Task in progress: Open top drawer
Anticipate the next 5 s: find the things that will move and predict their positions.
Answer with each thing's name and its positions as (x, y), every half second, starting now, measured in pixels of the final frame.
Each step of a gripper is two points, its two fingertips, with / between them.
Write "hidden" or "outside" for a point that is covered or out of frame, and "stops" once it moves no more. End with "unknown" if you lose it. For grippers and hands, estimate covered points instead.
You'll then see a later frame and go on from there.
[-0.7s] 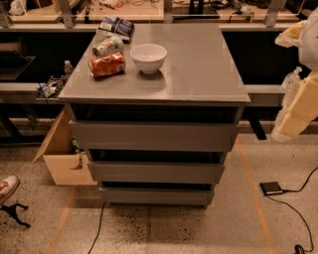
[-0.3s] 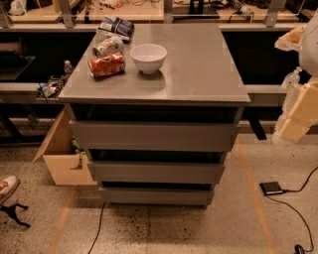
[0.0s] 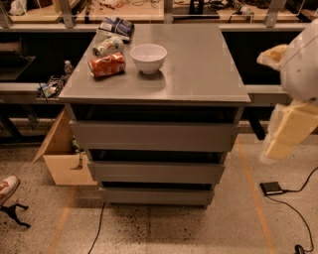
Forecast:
grey top drawer: (153, 129) (153, 129) (153, 129) (153, 129) (153, 129) (153, 129) (153, 129) (153, 129) (153, 130) (153, 133) (154, 139)
robot gripper with yellow fingers: (258, 60)/(267, 160) (225, 102)/(237, 190) (213, 117)/(225, 197) (209, 117)/(220, 191) (204, 118)/(212, 183) (199, 116)/(205, 176) (193, 115)/(198, 169) (189, 114)/(192, 164) (188, 119)/(188, 160) (188, 127)/(188, 157) (188, 138)/(190, 159)

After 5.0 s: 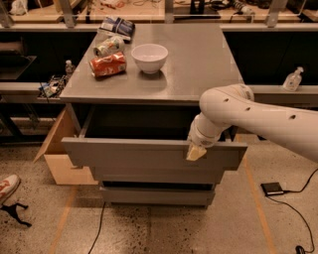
grey top drawer: (154, 139) (153, 143) (153, 146) (153, 148) (153, 150) (152, 153) (152, 157) stops
robot gripper with yellow fingers: (188, 138)/(190, 159) (189, 144)/(191, 165) (189, 150)/(191, 170) (190, 155)/(192, 175) (192, 157)/(193, 179) (193, 162)/(194, 184) (195, 169)/(196, 191) (198, 173)/(198, 196) (200, 158)/(202, 203) (208, 138)/(210, 205) (223, 125)/(223, 193)

